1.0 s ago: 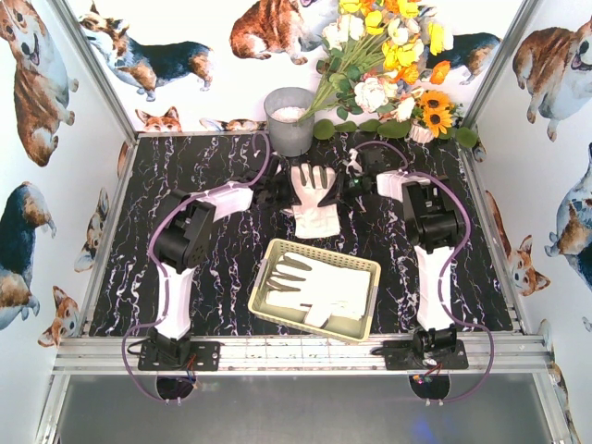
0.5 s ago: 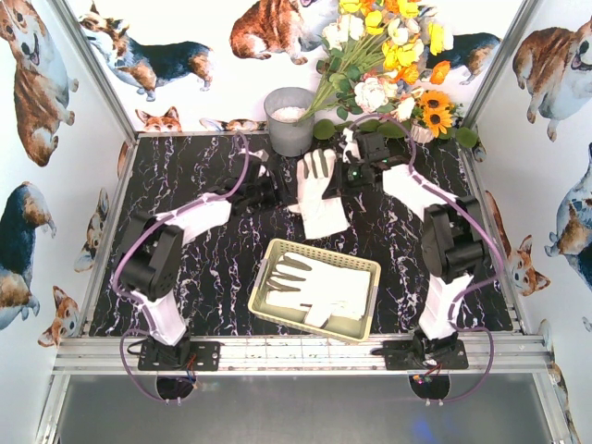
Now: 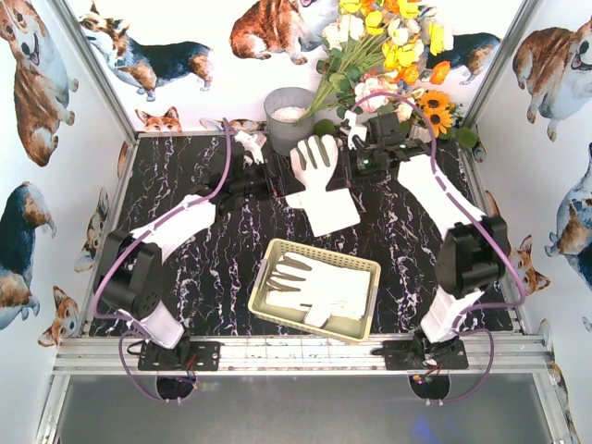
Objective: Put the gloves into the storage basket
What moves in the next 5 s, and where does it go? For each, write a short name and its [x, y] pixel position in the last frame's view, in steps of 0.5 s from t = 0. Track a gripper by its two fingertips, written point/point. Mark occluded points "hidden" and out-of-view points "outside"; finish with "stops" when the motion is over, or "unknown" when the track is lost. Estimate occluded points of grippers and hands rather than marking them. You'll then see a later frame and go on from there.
white work glove with grey fingers: [322, 187] [321, 180] [320, 183] [318, 185] [329, 227] [340, 276] [330, 282] [320, 286] stops
robot's left gripper: [288, 190]/[305, 185] [297, 176]/[307, 173] [301, 175]/[305, 173] [301, 177]/[301, 177] [315, 236]/[315, 236] [330, 281]/[330, 281] [316, 303]/[327, 296] [295, 289]/[311, 278] [286, 285]/[299, 278] [293, 289]/[297, 288] [291, 300]/[294, 299]
robot's right gripper: [327, 188]/[327, 188] [325, 183]/[326, 183] [322, 181]/[322, 181] [325, 184]/[325, 184] [332, 232]/[332, 232] [338, 272]/[339, 271] [323, 278]/[323, 277] [319, 276]/[319, 276] [322, 278]/[323, 278] stops

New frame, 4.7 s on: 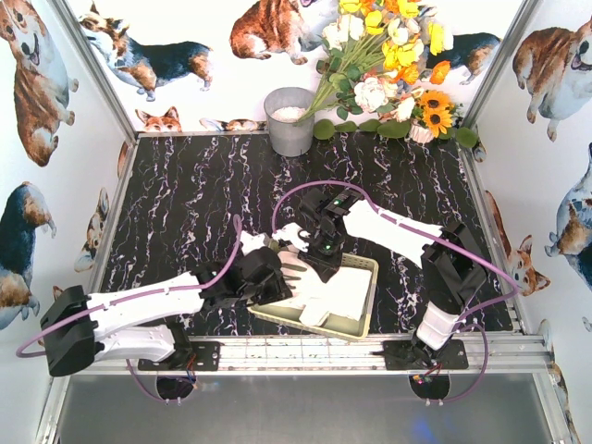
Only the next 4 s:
robot's left gripper: [288, 294]/[292, 293] [289, 305]/[293, 304] [289, 303]/[295, 302] [297, 279]/[305, 278] [298, 286]/[308, 285] [285, 230]/[314, 231] [171, 224]/[201, 215] [176, 220]/[206, 218] [173, 214]/[203, 211]
robot's right gripper: [323, 280]/[323, 280] [314, 276]/[317, 266] [318, 267]/[323, 256] [334, 290]/[340, 282] [338, 287]/[346, 278] [331, 251]/[348, 233] [390, 224]/[423, 223] [391, 229]/[423, 229] [389, 220]/[419, 219]

